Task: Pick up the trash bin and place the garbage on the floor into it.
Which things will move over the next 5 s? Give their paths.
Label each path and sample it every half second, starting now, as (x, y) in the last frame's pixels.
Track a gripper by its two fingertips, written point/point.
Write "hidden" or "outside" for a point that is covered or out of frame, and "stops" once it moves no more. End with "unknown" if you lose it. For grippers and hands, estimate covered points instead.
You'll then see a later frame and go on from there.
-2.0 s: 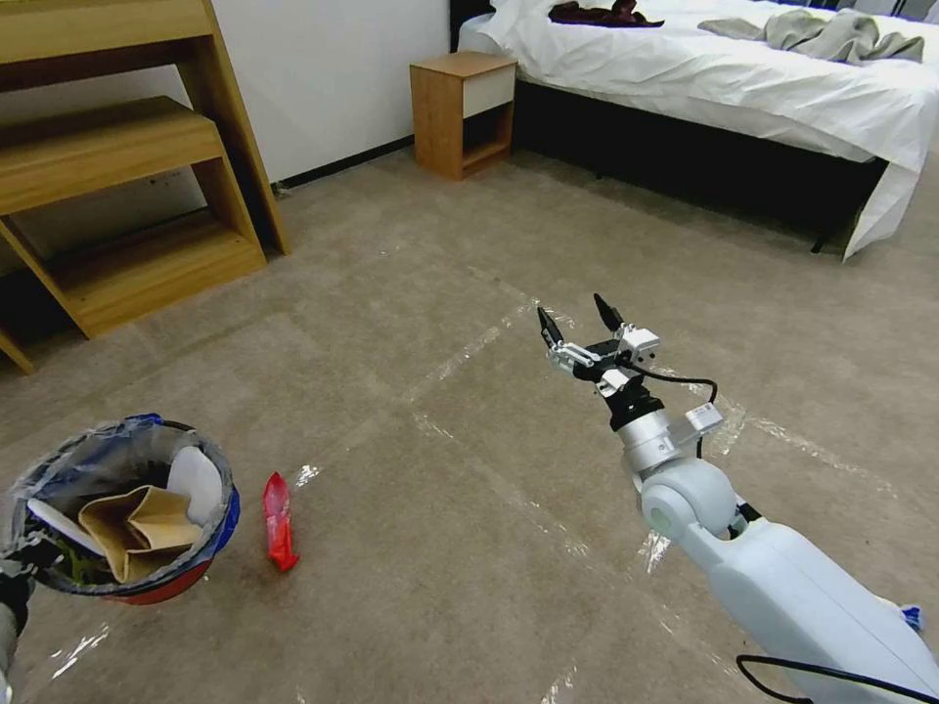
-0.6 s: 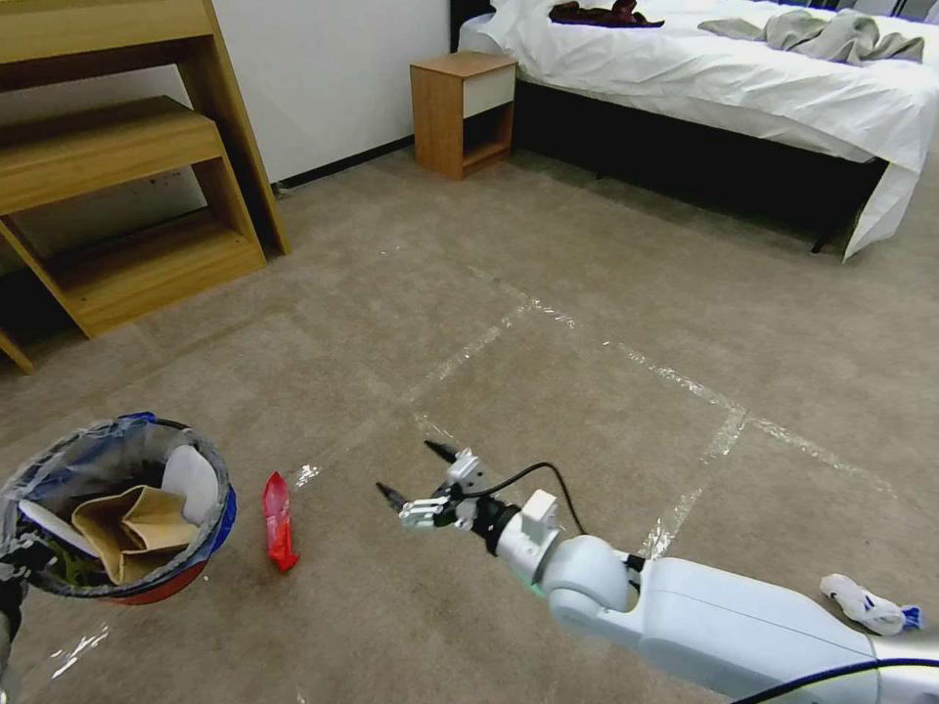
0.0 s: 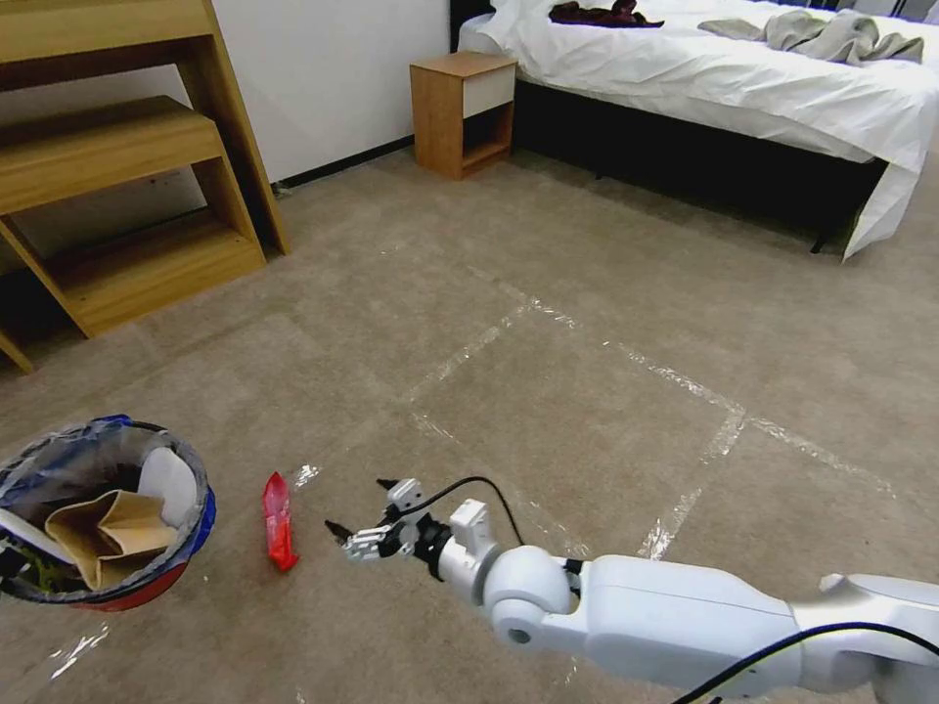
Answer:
trash bin with plastic liner: (100, 512) (94, 517) (89, 523) (88, 524) (89, 524) (89, 525) (91, 523) (102, 510) (111, 495) (118, 487) (119, 490)
robot's left gripper: (3, 536)/(5, 535) outside outside outside outside outside outside outside/(1, 538) (14, 517)/(16, 515) (31, 506)/(33, 505) (27, 509)/(29, 508)
robot's right gripper: (381, 481)/(329, 522) (359, 512)/(302, 542) (362, 514)/(307, 535) (358, 519)/(305, 537) (332, 529)/(278, 548) (334, 522)/(280, 541) (344, 507)/(292, 522) (374, 382)/(321, 383) (575, 191)/(520, 184) (790, 158)/(716, 151) (847, 259)/(756, 253)

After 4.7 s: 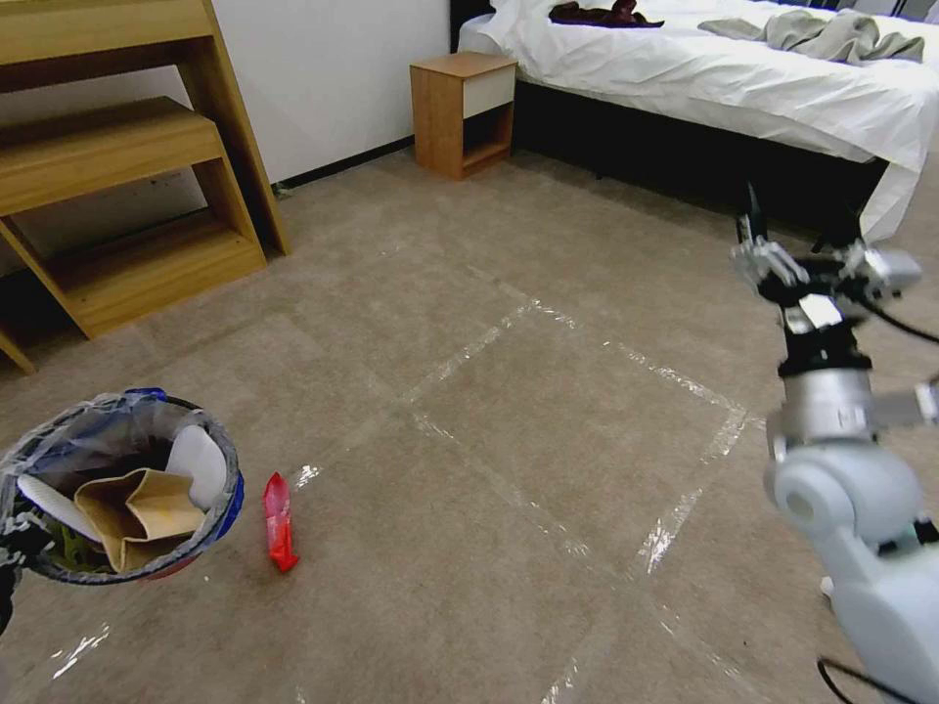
trash bin with plastic liner: (122, 485) (117, 493) (115, 496) (117, 493) (116, 494) (115, 496) (114, 498) stops
robot's left gripper: (31, 505)/(33, 504) (24, 512)/(26, 511) (18, 514)/(20, 513) (21, 513)/(23, 512) (19, 516)/(20, 515) (16, 517)/(18, 516) (13, 520)/(15, 519) (9, 523)/(11, 521) stops
robot's right gripper: (834, 185)/(749, 179) (849, 277)/(756, 271) (828, 310)/(738, 303) (814, 316)/(726, 309) (813, 318)/(724, 311) (783, 319)/(696, 316) (732, 327)/(650, 330) (713, 331)/(634, 336) (704, 332)/(626, 338) stops

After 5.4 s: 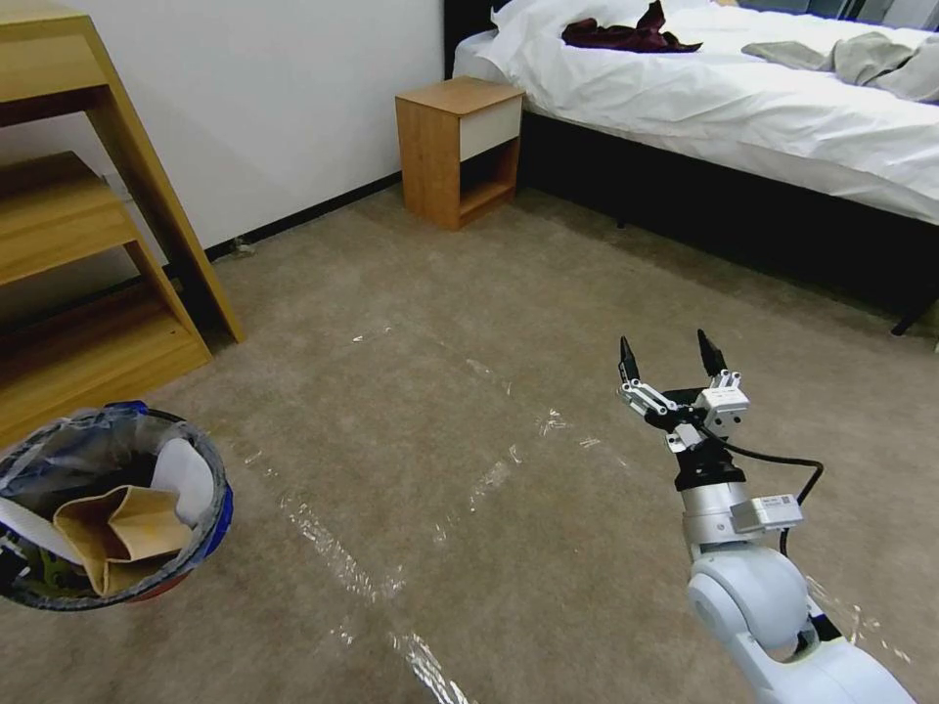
robot's right gripper: (701, 334)/(624, 341) (696, 334)/(620, 341) (681, 336)/(607, 344) (672, 338)/(599, 347) (668, 339)/(595, 348) (664, 340)/(591, 350) (658, 341)/(585, 352) (646, 343)/(573, 354) (640, 344)/(568, 356) (635, 344)/(563, 357) (631, 344)/(559, 357)

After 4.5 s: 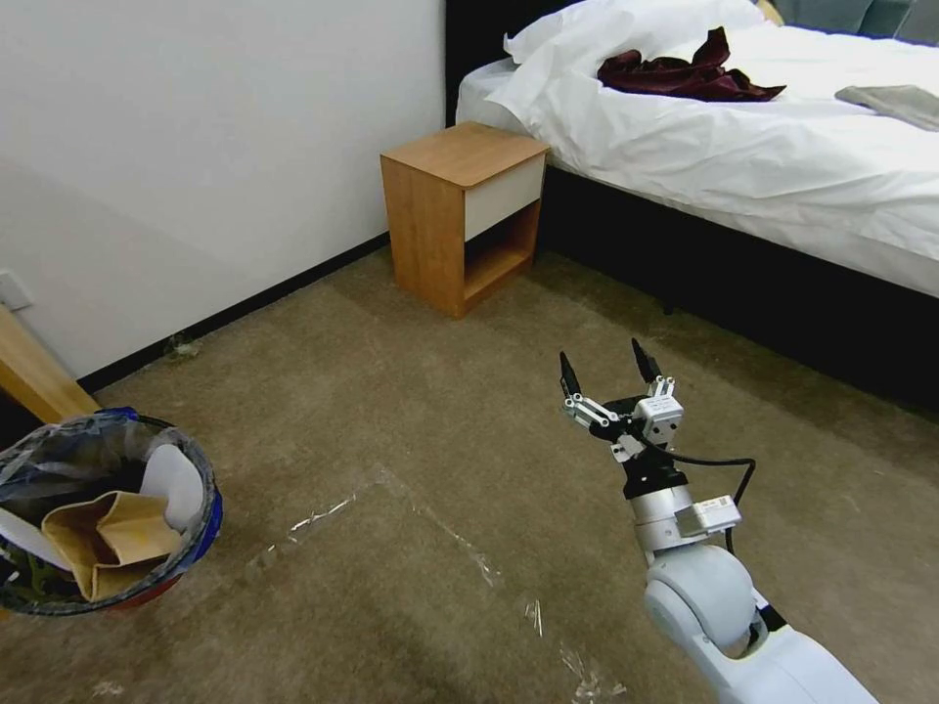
trash bin with plastic liner: (101, 510) (100, 510) (100, 511) (104, 513) (112, 513) (118, 510) (123, 504) (129, 498) (130, 500) (126, 502) (122, 502)
robot's left gripper: outside outside outside (1, 534)/(3, 533) (17, 529)/(19, 528) (22, 527)/(24, 526) (33, 523)/(35, 522) (45, 515)/(47, 514) (46, 523)/(48, 522) (43, 522)/(45, 521) (38, 521)/(39, 520)
robot's right gripper: (635, 344)/(563, 357) (631, 344)/(559, 357) (629, 345)/(557, 358) (628, 342)/(556, 355) (639, 334)/(568, 342) (650, 337)/(579, 341) (679, 335)/(606, 336) (714, 331)/(637, 329) (692, 337)/(617, 337) stops

